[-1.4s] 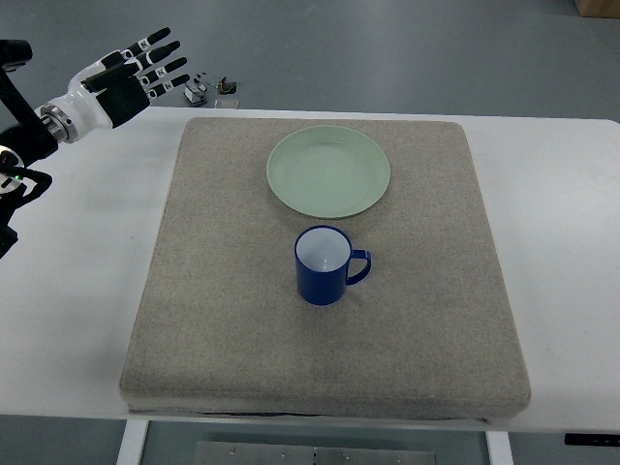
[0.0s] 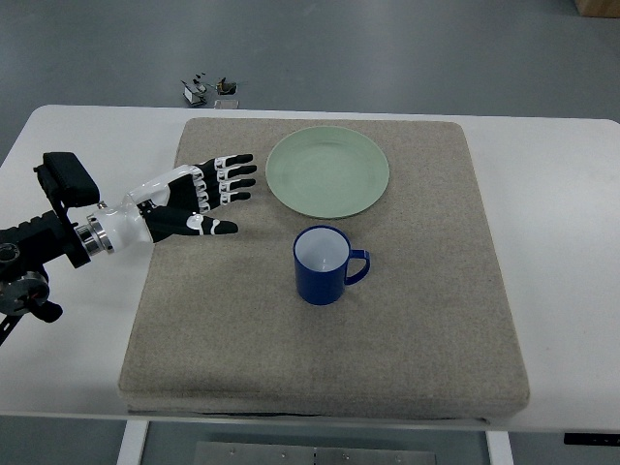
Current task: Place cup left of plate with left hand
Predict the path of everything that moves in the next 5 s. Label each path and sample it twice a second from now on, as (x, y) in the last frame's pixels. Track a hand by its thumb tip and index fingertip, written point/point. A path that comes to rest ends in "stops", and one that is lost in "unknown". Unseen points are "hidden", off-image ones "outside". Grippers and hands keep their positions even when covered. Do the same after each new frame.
blue mug with white interior: (326, 264) (326, 264) (326, 264) (326, 264) (326, 269) (324, 254) (251, 162) (215, 151) (206, 158) (204, 163) (203, 165)
black and white robot hand: (236, 229)/(252, 157) (290, 269)/(310, 196) (314, 287)/(338, 217) (325, 293)/(349, 222) (329, 291)/(353, 235) (328, 269)/(352, 223) (260, 167)/(264, 124) (228, 150)/(220, 113) (222, 154)/(211, 119) (222, 163)/(206, 114) (192, 131)/(189, 83)

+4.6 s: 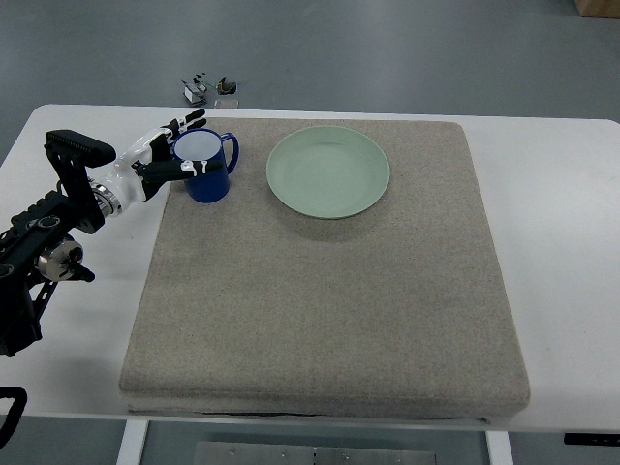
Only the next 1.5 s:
black and white robot hand: (222, 166)/(204, 112) (185, 122)/(185, 76) (147, 79)/(165, 39) (110, 36)/(145, 3)

